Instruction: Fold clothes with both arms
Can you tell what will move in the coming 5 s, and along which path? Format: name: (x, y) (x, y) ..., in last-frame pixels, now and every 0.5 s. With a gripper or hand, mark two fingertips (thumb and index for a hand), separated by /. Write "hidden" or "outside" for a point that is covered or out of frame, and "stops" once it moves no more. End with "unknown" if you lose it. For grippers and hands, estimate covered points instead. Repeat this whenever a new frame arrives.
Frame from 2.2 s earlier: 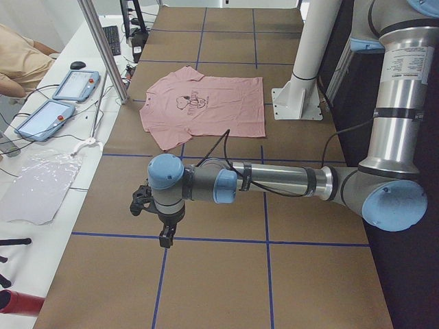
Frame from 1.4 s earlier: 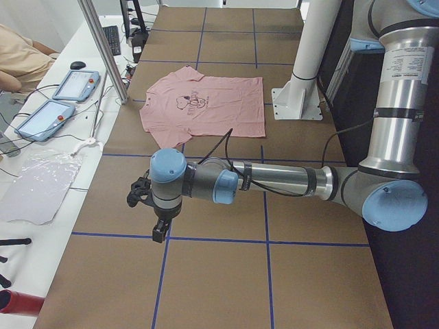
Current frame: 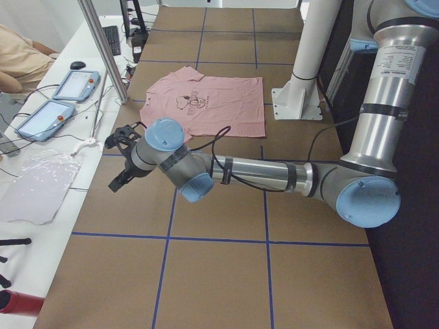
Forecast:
hand on the right: outside outside outside outside (67, 19)/(69, 23) (60, 30)/(62, 34) (51, 42)/(54, 46) (45, 51)/(48, 56) stops
robot's left gripper: (116, 187)/(137, 170) (124, 179)/(145, 166) (126, 178)/(147, 165) (126, 178)/(147, 165) (126, 177)/(147, 164) (126, 176)/(147, 164) (126, 177)/(147, 164) (127, 178)/(148, 165) (127, 178)/(148, 165) stops
robot's right gripper: (207, 3)/outside (194, 11)/(194, 7) (184, 36)/(186, 32) (183, 52)/(184, 46) (188, 62)/(189, 56) (186, 65)/(186, 60) (188, 69)/(188, 63) stops

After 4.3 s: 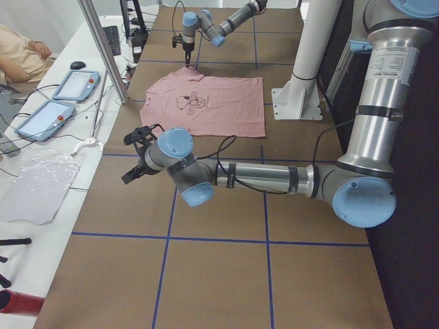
hand on the left: outside outside (38, 47)/(43, 49) (36, 44)/(40, 47) (33, 43)/(36, 47) stops
hand on the right: (45, 52)/(48, 56) (46, 51)/(49, 55) (46, 50)/(51, 54) (40, 44)/(43, 49) (37, 43)/(40, 49) (34, 43)/(38, 49) (33, 42)/(36, 48) (32, 41)/(35, 47) (32, 40)/(34, 46) (32, 38)/(34, 44) (30, 33)/(34, 39)
robot's right gripper: (188, 68)/(188, 64) (188, 68)/(188, 65) (187, 66)/(187, 66) (187, 65)/(187, 65) (186, 68)/(186, 64) (187, 68)/(187, 65) (187, 68)/(187, 66) (187, 68)/(187, 68) (185, 69)/(185, 69) (183, 82)/(183, 81) (181, 84)/(181, 84)

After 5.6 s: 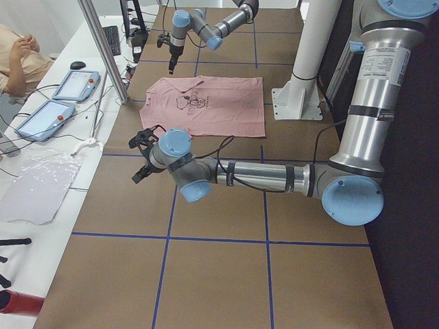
hand on the right: (30, 38)/(32, 43) (30, 36)/(32, 42) (30, 36)/(32, 42) (29, 36)/(32, 42) (28, 37)/(31, 41) (27, 37)/(31, 41) (25, 36)/(27, 40) (22, 35)/(22, 39) (19, 33)/(17, 37) (20, 33)/(19, 38) (22, 34)/(23, 39)
robot's left gripper: (138, 178)/(156, 164) (145, 156)/(157, 142) (153, 147)/(158, 138) (154, 151)/(157, 143) (157, 151)/(160, 144) (160, 151)/(163, 146) (163, 150)/(164, 149) (164, 138)/(164, 138) (168, 117)/(168, 117) (172, 110)/(172, 110) (171, 111)/(173, 105)
robot's right gripper: (172, 74)/(175, 66) (172, 49)/(173, 42) (180, 40)/(179, 33) stops

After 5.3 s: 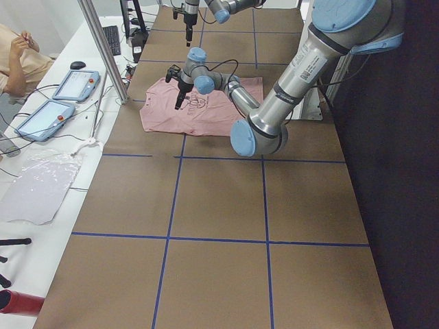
hand on the right: (23, 34)/(25, 40) (24, 33)/(24, 35) (24, 32)/(22, 31) (24, 32)/(20, 29) (22, 32)/(18, 31) (21, 33)/(16, 33) (20, 34)/(15, 34) (20, 35)/(16, 34) (21, 37)/(17, 36) (24, 41)/(22, 43) (23, 40)/(21, 42)
robot's left gripper: (178, 109)/(182, 98) (203, 109)/(208, 96) (238, 116)/(240, 102) (258, 131)/(258, 121) (261, 138)/(260, 130) (262, 137)/(261, 132) (263, 138)/(263, 133) (263, 135)/(263, 135) (263, 133)/(263, 133) stops
robot's right gripper: (190, 48)/(189, 41) (222, 60)/(221, 54) (251, 70)/(251, 64) (261, 73)/(261, 68) (262, 73)/(262, 68) (262, 73)/(262, 68) (261, 73)/(261, 68) (261, 74)/(261, 68) (261, 76)/(262, 71) (261, 78)/(262, 74) (260, 79)/(261, 75)

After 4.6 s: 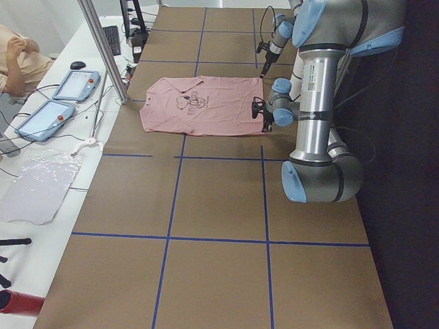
hand on the right: (24, 42)/(23, 45) (23, 39)/(21, 41) (22, 36)/(19, 38) (21, 34)/(16, 34) (22, 35)/(18, 36) stops
robot's left gripper: (263, 132)/(263, 132) (263, 131)/(263, 131) (263, 132)/(263, 131) (263, 131)/(263, 131) (263, 127)/(263, 126) (276, 95)/(276, 94) (272, 80)/(272, 80) (239, 93)/(239, 92) (217, 103)/(217, 103) (200, 109)/(200, 109) (178, 128)/(179, 127)
robot's right gripper: (261, 78)/(262, 74) (260, 79)/(261, 76) (260, 80)/(261, 76) (260, 78)/(260, 78) (260, 76)/(260, 76) (268, 55)/(268, 55) (268, 44)/(268, 44) (246, 51)/(246, 51) (224, 62)/(224, 62) (211, 61)/(211, 61) (193, 73)/(193, 73)

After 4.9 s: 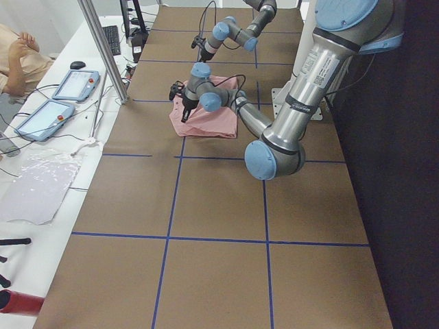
pink T-shirt: (205, 109) (204, 109) (204, 108) (203, 108) (203, 108) (203, 108) (201, 110) (198, 114) (195, 117) (183, 123) (176, 125)
robot's left gripper: (183, 123)/(183, 122) (172, 136)/(175, 130) (181, 134)/(187, 121) (216, 135)/(218, 122) (230, 135)/(230, 127) (231, 137)/(232, 130) (231, 137)/(231, 132) (225, 139)/(225, 139) (192, 147)/(192, 147) (145, 148)/(145, 148) (129, 149)/(130, 148)
robot's right gripper: (197, 70)/(197, 70) (185, 75)/(187, 71) (187, 70)/(189, 62) stops

